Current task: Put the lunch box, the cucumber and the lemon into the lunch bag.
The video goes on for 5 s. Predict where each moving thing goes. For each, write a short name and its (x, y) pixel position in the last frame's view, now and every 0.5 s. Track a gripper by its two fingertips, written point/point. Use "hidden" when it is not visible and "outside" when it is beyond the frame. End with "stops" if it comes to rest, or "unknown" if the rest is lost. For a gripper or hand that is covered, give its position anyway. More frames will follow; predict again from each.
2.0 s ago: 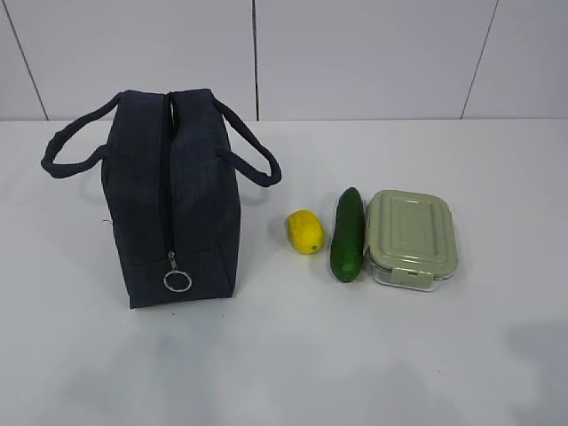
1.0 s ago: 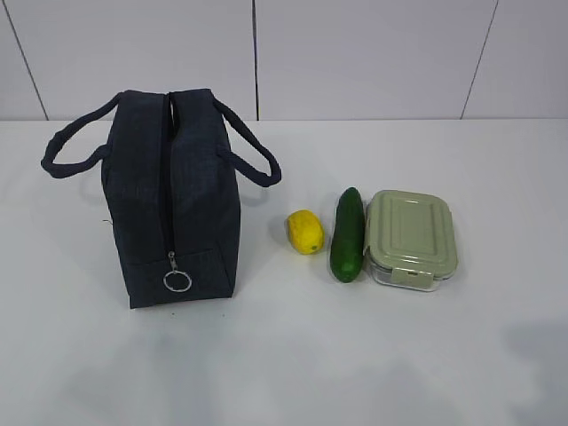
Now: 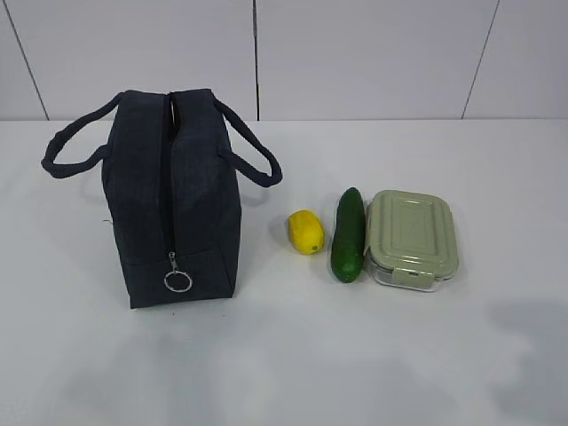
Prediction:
robot's right gripper: outside outside (558, 289)/outside (467, 229)/(484, 238) (498, 215)/(510, 230) (497, 212)/(508, 227) (491, 211)/(509, 235) (478, 208)/(494, 233) (467, 228)/(483, 252) (459, 223)/(471, 244) (458, 218)/(470, 239)

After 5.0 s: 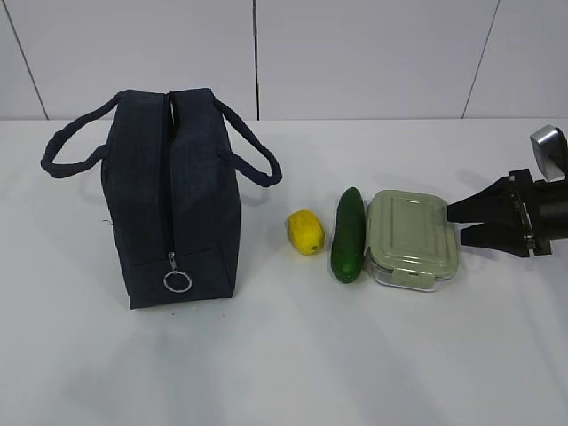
robot's right gripper: (458, 218)/(470, 239) (454, 229)/(466, 250) (450, 231)/(461, 254) (443, 226)/(453, 249) (437, 227)/(448, 250) (431, 231)/(442, 253) stops

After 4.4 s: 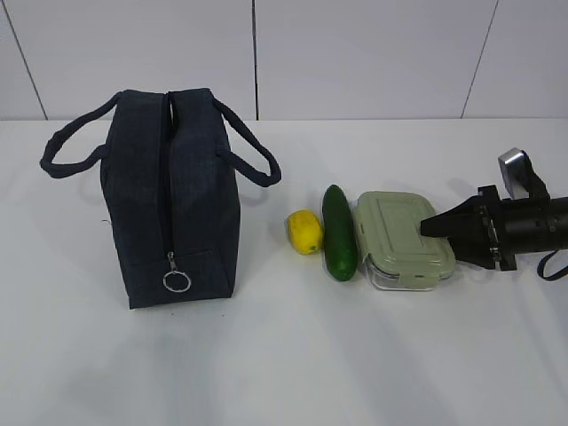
green-lidded lunch box: (405, 240) (407, 241) (409, 243) (412, 242) (415, 230) (419, 205) (411, 169) (387, 151) (362, 134) (343, 117) (319, 95)
robot's left gripper: outside outside outside outside outside outside outside outside/(8, 157) (60, 131)/(81, 119) (102, 134)/(123, 125) (120, 158)/(139, 149)
robot's right gripper: (431, 234)/(440, 251) (432, 235)/(441, 252) (437, 235)/(448, 250) (437, 236)/(448, 251) (443, 221)/(453, 237) (449, 197)/(461, 215) (440, 156)/(450, 177) (403, 115)/(411, 140) (378, 114)/(387, 139) (378, 107)/(385, 133) (354, 82)/(362, 108)

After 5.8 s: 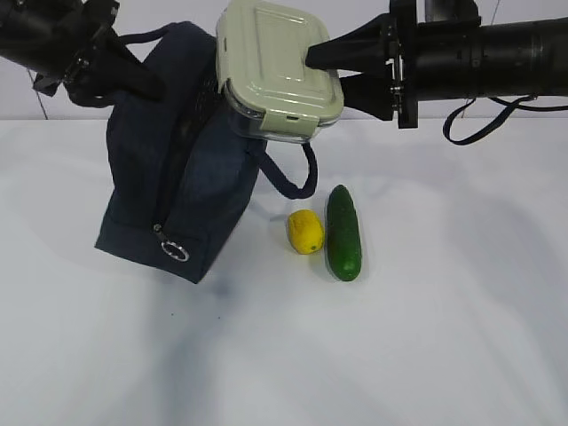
navy lunch bag: (182, 156) (178, 139) (138, 117) (147, 122) (184, 134) (190, 146) (190, 158) (184, 167) (194, 180) stops
green-lidded lunch box: (279, 71) (265, 67) (278, 102) (237, 105) (228, 99) (217, 124) (210, 146) (201, 164) (204, 173) (202, 176) (194, 187)
robot's left gripper: (160, 95)/(160, 95) (166, 77)/(166, 77) (164, 40)/(164, 40) (165, 44)/(165, 44) (178, 53)/(178, 53) (204, 77)/(204, 77) (200, 85)/(200, 85) (202, 105)/(202, 105) (209, 119)/(209, 119) stops
robot's right gripper: (316, 60)/(324, 89) (304, 52)/(312, 82) (310, 91)/(322, 114) (265, 95)/(279, 120) (260, 75)/(273, 100) (244, 117)/(259, 137) (247, 128)/(264, 145) (228, 150)/(246, 166) (230, 170)/(247, 184) (229, 169)/(247, 184) (221, 165)/(241, 184)

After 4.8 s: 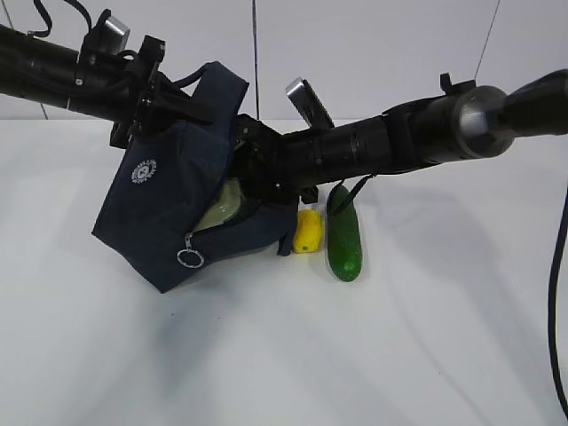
navy lunch bag: (194, 181) (192, 182) (181, 181) (171, 181) (166, 183) (164, 184) stops
green-lidded lunch box: (195, 182) (191, 195) (185, 197) (173, 198) (165, 200) (162, 201) stops
green cucumber: (343, 233) (343, 233) (343, 233) (343, 233) (343, 233) (343, 233) (343, 233) (343, 234) (346, 234) (329, 210) (310, 181)
robot's left gripper: (211, 121)/(211, 121) (211, 120)/(211, 120) (187, 115)/(187, 115) (154, 125)/(154, 125) (140, 144)/(140, 144) (129, 147)/(129, 147) (127, 152)/(127, 152) stops
robot's right gripper: (227, 168)/(246, 185) (217, 165)/(236, 185) (219, 161)/(236, 181) (226, 149)/(247, 161) (285, 139)/(313, 144) (326, 146)/(359, 149) (330, 189)/(361, 190) (343, 216)/(375, 214) (338, 230)/(369, 229) (340, 229)/(368, 228) (337, 222)/(361, 222)

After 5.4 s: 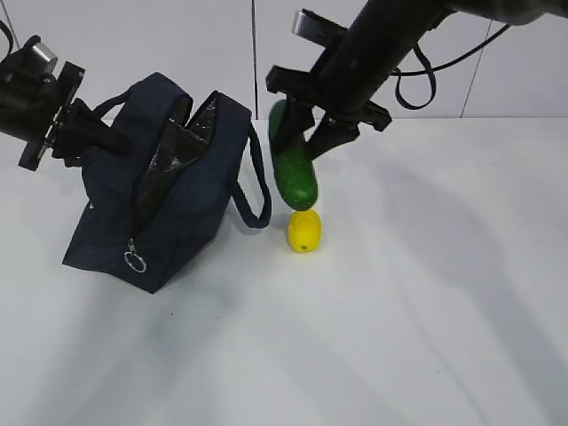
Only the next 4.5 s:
navy lunch bag: (161, 185) (165, 183) (165, 183) (164, 183) (163, 184) (140, 186) (115, 188) stops
green cucumber: (292, 155) (222, 133) (201, 138) hidden hidden hidden hidden hidden hidden hidden
robot's left gripper: (127, 153)/(127, 153) (135, 136)/(135, 136) (135, 135)/(135, 135) (136, 135)/(136, 135) (130, 147)/(130, 147) (89, 157)/(89, 157) (74, 159)/(74, 159) stops
robot's right gripper: (293, 151)/(317, 158) (220, 115)/(241, 133) (205, 123)/(225, 141) (198, 117)/(225, 141) (195, 125)/(222, 150) (204, 126)/(231, 144) (286, 151)/(317, 154) (299, 194)/(328, 197) (302, 217)/(331, 219) (300, 218)/(329, 220)

